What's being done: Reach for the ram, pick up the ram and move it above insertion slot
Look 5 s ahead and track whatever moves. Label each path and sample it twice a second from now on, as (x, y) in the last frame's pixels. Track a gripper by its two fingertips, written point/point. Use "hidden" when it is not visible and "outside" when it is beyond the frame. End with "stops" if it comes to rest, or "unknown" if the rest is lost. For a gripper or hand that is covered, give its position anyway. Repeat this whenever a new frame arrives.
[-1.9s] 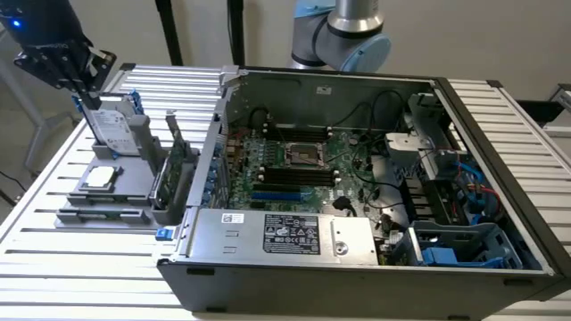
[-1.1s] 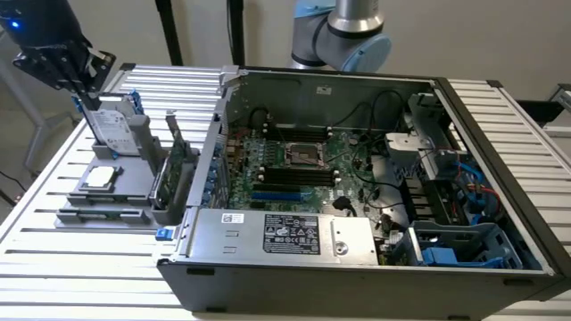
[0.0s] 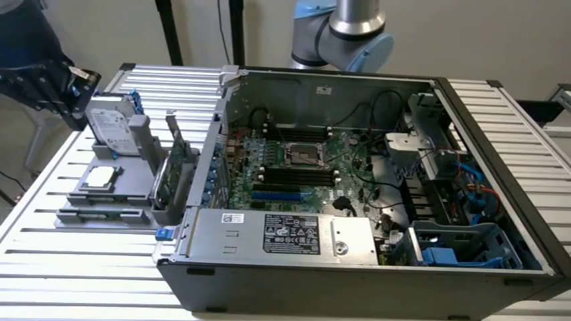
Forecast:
gripper: (83, 126)/(83, 126) (76, 137)/(76, 137) (71, 144)/(70, 144) (68, 146)/(68, 146) (68, 146)/(68, 146) (68, 146)/(68, 146) (67, 146)/(67, 146) (66, 146)/(65, 146) (64, 146)/(64, 146) stops

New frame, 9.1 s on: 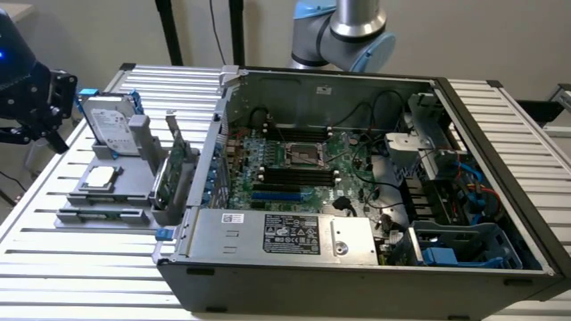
gripper: (62, 150)/(62, 151) (63, 151)/(62, 151) (63, 151)/(63, 151) (64, 151)/(63, 152) (64, 152)/(64, 152) (65, 152)/(65, 152) (65, 152)/(65, 153) (65, 152)/(65, 153) (66, 150)/(64, 155) (71, 147)/(62, 162) (73, 152)/(65, 167)

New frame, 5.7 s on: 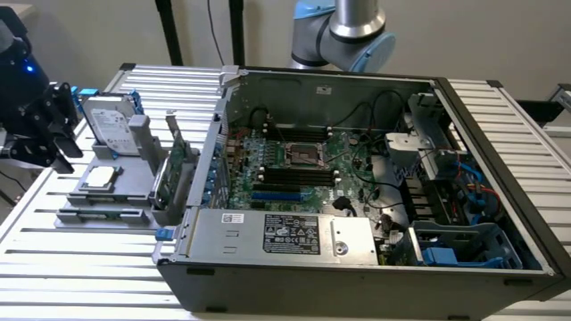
gripper: (77, 158)/(69, 173) (80, 163)/(72, 178) (82, 167)/(75, 182) (85, 171)/(78, 186) (88, 175)/(81, 190) (90, 179)/(83, 194) (92, 183)/(86, 197) (95, 186)/(89, 201) (97, 190)/(91, 204) (99, 193)/(93, 208) (102, 197)/(96, 211)

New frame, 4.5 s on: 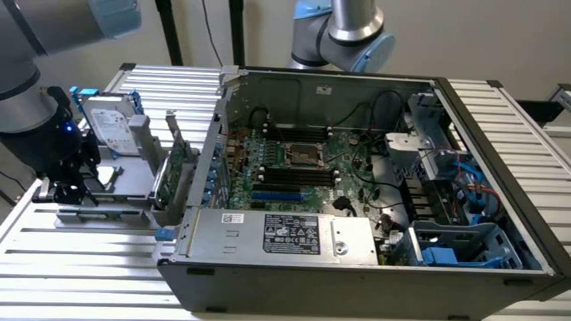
gripper: (99, 193)/(93, 208) (102, 197)/(96, 211) (104, 200)/(99, 214) (106, 203)/(101, 217) (108, 206)/(102, 220) (109, 207)/(104, 221) (110, 208)/(105, 221) (111, 208)/(106, 221) (109, 214)/(108, 217) stops

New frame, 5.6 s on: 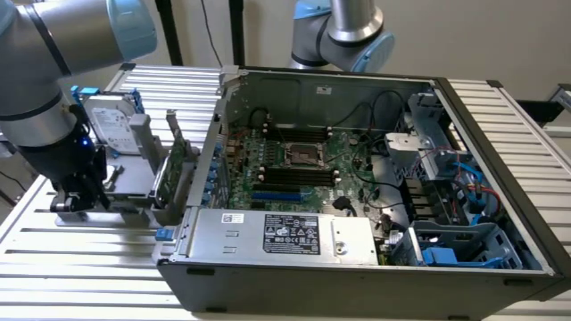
green RAM stick: (99, 208) (95, 201) (89, 192) (84, 184) (81, 173) (79, 163) (79, 151) (78, 138) (78, 124) (78, 110) (78, 96)
gripper: (104, 210)/(103, 212) (99, 202)/(98, 204) (94, 194)/(93, 196) (91, 185)/(90, 187) (90, 175)/(89, 177) (91, 164)/(90, 166) (93, 152)/(92, 154) (95, 139)/(94, 141) (97, 126)/(96, 128) (98, 111)/(97, 113) (98, 95)/(97, 97)

